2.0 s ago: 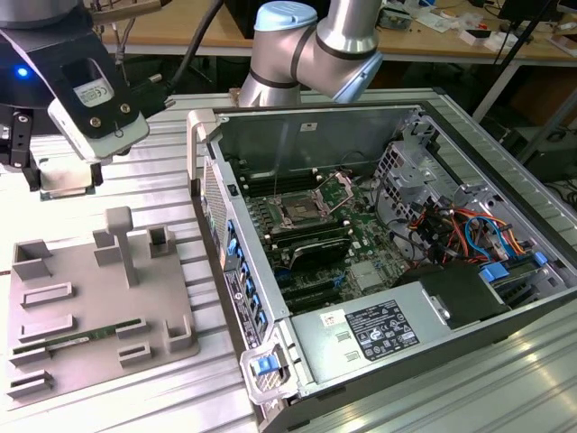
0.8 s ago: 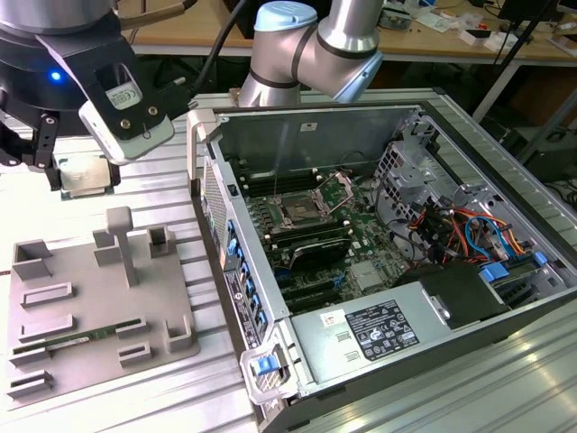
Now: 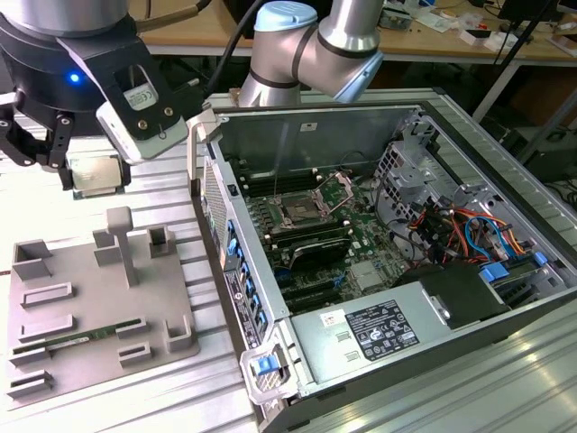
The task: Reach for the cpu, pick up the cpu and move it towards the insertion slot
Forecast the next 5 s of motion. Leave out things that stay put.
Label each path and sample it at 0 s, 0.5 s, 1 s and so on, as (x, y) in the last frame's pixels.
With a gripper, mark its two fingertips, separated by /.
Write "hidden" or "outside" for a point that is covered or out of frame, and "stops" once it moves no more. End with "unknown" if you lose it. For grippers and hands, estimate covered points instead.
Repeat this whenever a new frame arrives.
square silver CPU: (96, 176) (104, 176) (112, 176) (120, 176) (129, 175) (137, 175) (145, 174) (152, 174) (157, 173) (164, 173) (170, 173)
gripper: (123, 180)/(74, 185) (129, 179)/(81, 185) (137, 179)/(89, 184) (144, 179)/(97, 184) (151, 178)/(105, 183) (159, 178)/(114, 183) (166, 177)/(121, 182) (173, 177)/(129, 182) (178, 177)/(135, 181) (184, 176)/(141, 181) (190, 176)/(148, 180)

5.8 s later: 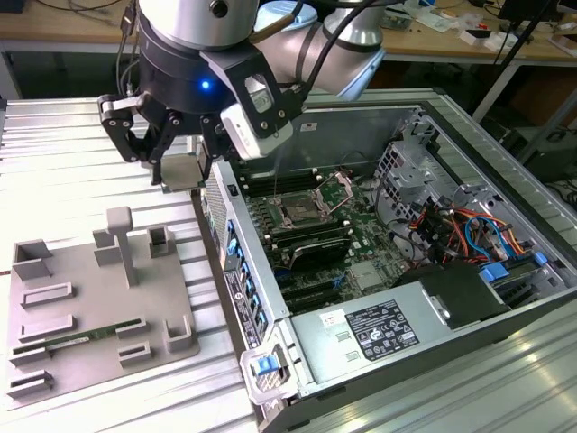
square silver CPU: (181, 172) (185, 172) (187, 172) (187, 172) (190, 172) (195, 172) (199, 171) (206, 169) (215, 167) (225, 165) (237, 162)
gripper: (200, 175)/(158, 180) (204, 175)/(163, 180) (205, 175)/(164, 180) (205, 175)/(164, 180) (208, 175)/(168, 180) (212, 175)/(172, 179) (216, 174)/(176, 179) (220, 173)/(180, 178) (234, 171)/(197, 175) (240, 170)/(203, 174) (249, 167)/(213, 171)

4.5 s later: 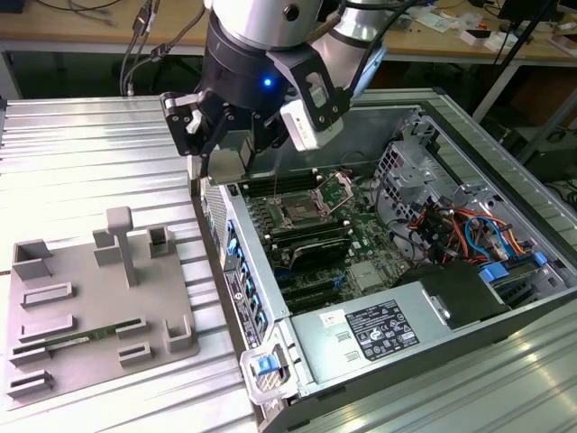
square silver CPU: (225, 165) (237, 162) (249, 160) (258, 158) (266, 155) (285, 155) (302, 153) (314, 149) (319, 143) (323, 137) (327, 133)
gripper: (240, 170)/(203, 174) (249, 167)/(213, 171) (261, 164)/(227, 168) (270, 161)/(236, 166) (278, 157)/(246, 161) (290, 158)/(259, 162) (313, 159)/(284, 162) (322, 154)/(293, 157) (326, 146)/(298, 149) (334, 141)/(306, 144) (335, 137)/(309, 140)

